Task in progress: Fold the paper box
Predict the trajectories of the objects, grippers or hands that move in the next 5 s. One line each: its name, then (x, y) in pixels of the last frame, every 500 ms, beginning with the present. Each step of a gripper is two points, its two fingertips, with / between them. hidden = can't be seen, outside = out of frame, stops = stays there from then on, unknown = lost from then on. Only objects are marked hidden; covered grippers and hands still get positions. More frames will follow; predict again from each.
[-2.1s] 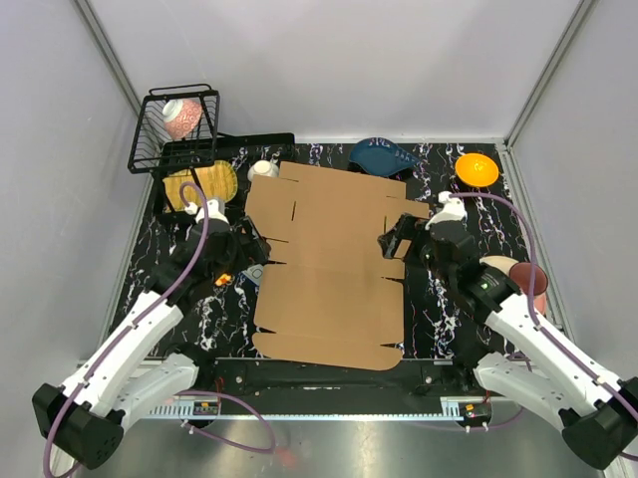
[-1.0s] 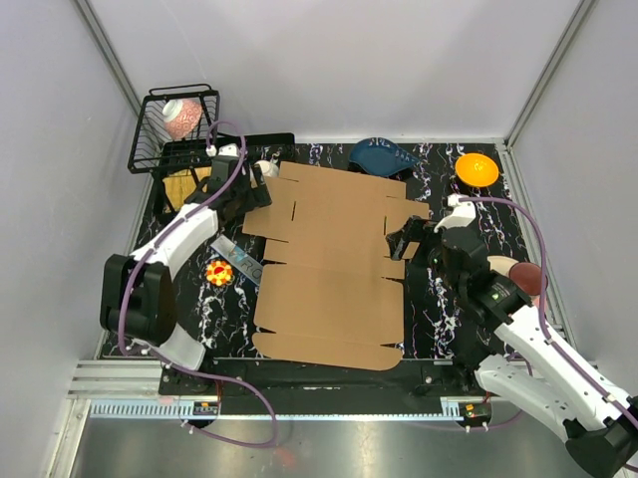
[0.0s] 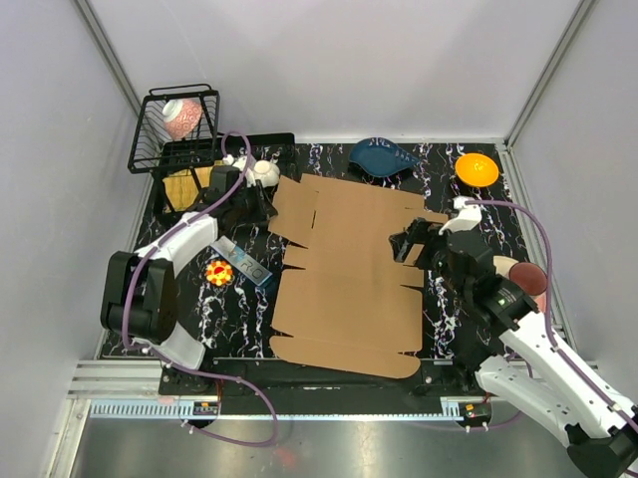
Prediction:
brown cardboard box blank: (352, 275) (355, 274) (356, 275) (353, 273) (345, 269) (339, 277) (341, 341) (342, 353) stops
robot's left gripper: (273, 212)/(276, 211) (284, 231)/(286, 230) (265, 228)/(292, 220) (287, 228)/(297, 225) (295, 222)/(295, 222) (278, 206)/(278, 206) (280, 276)/(280, 276) (250, 255)/(277, 252) (286, 230)/(311, 230) (273, 230)/(302, 231) (262, 237)/(286, 236)
robot's right gripper: (392, 236)/(424, 239) (405, 242)/(437, 245) (409, 246)/(440, 250) (408, 246)/(440, 250) (411, 249)/(443, 252) (431, 239)/(465, 242) (424, 256)/(459, 258) (392, 259)/(418, 263) (368, 275)/(386, 278) (357, 267)/(376, 271) (359, 271)/(379, 275)

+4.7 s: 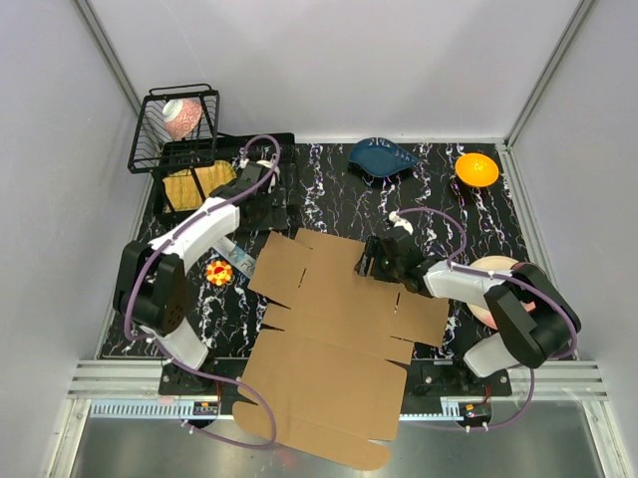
robot's left gripper: (251, 228)/(280, 226) (272, 244)/(295, 243) (286, 245)/(291, 244) (298, 245)/(298, 245) (290, 249)/(290, 249) (286, 243)/(286, 243) (286, 243)/(286, 243) (286, 243)/(286, 243) (278, 231)/(290, 236) (284, 210)/(307, 217) (300, 216)/(320, 224)
robot's right gripper: (357, 268)/(377, 271) (361, 275)/(382, 279) (364, 279)/(386, 282) (360, 253)/(387, 255) (360, 242)/(389, 241) (340, 221)/(366, 211) (341, 236)/(360, 227) (339, 240)/(345, 236) (344, 240)/(344, 240) stops

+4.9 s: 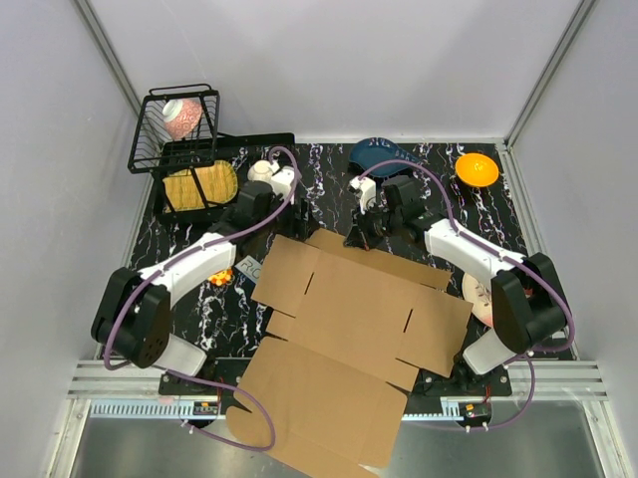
robot's left gripper: (298, 216)/(318, 224) (311, 224)/(317, 227) (316, 228)/(317, 229) (314, 228)/(328, 233) (298, 232)/(319, 237) (310, 231)/(321, 233) (317, 233)/(319, 233) (321, 231)/(322, 231) (333, 240)/(339, 242) (339, 240)/(348, 243) (312, 212)/(335, 219)

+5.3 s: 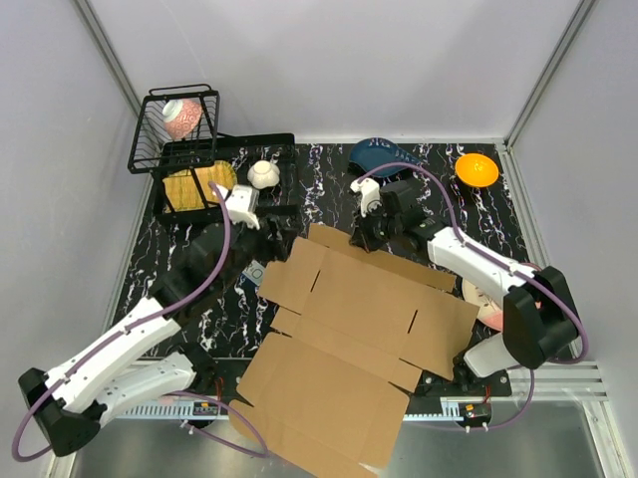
robot's left gripper: (271, 224)/(296, 229) (275, 294)/(298, 293) (269, 314)/(298, 307) (283, 309)/(294, 307) (287, 313)/(287, 313) (289, 312)/(289, 312) (330, 313)/(330, 313) (301, 311)/(328, 318) (265, 321)/(291, 317) (270, 314)/(294, 310) (281, 315)/(289, 314)

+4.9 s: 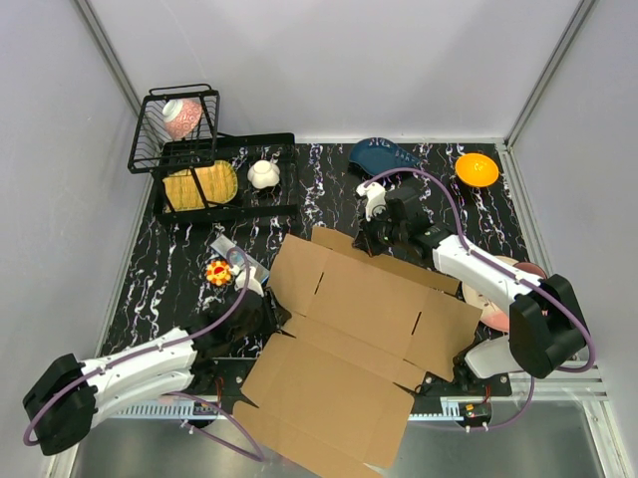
robot's left gripper: (281, 315)/(290, 314) (291, 312)/(293, 312) (309, 319)/(309, 319) (321, 328)/(321, 328) (313, 309)/(336, 318) (276, 247)/(304, 246) (300, 225)/(327, 228) (290, 240)/(316, 245) (295, 232)/(320, 237) (312, 231)/(315, 232) (332, 238)/(334, 239)

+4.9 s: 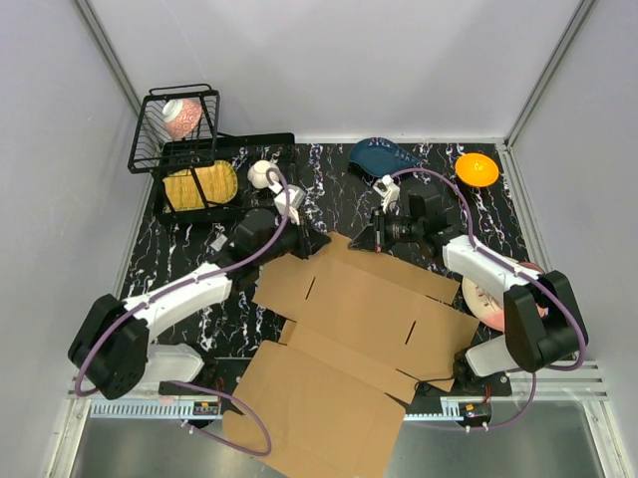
robot's left gripper: (328, 237)/(330, 238) (340, 238)/(344, 240) (283, 212)/(313, 218) (252, 242)/(277, 238) (277, 244)/(286, 243) (293, 246)/(294, 246) (297, 249)/(297, 249) (293, 247)/(293, 247) (300, 250)/(300, 250) (278, 238)/(309, 237) (244, 243)/(275, 237)

